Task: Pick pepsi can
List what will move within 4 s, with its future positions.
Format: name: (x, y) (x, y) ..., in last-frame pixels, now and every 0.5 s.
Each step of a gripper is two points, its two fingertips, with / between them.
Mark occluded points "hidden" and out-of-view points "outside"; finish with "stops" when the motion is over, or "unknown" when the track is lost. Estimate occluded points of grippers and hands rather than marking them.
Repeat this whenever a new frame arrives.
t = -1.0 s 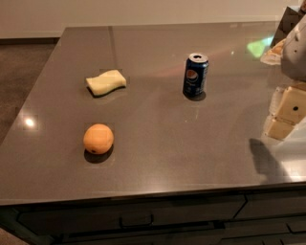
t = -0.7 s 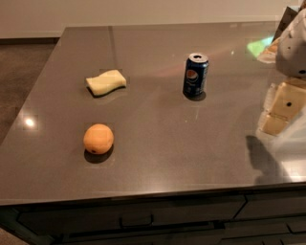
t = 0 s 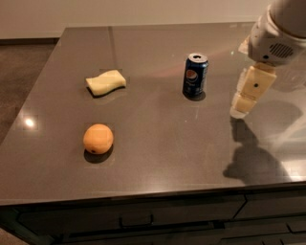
blue pepsi can: (196, 75) (196, 75) (196, 75) (196, 75) (196, 75) (196, 75) (192, 69) (184, 62) (177, 53)
robot gripper: (237, 115)/(240, 50) (223, 105)/(230, 46) (209, 98)/(221, 46) (197, 93)/(213, 46) (185, 88)/(203, 47) (185, 80)/(193, 55) (182, 72)/(187, 51) (175, 64)/(179, 43) (168, 55)/(173, 33)

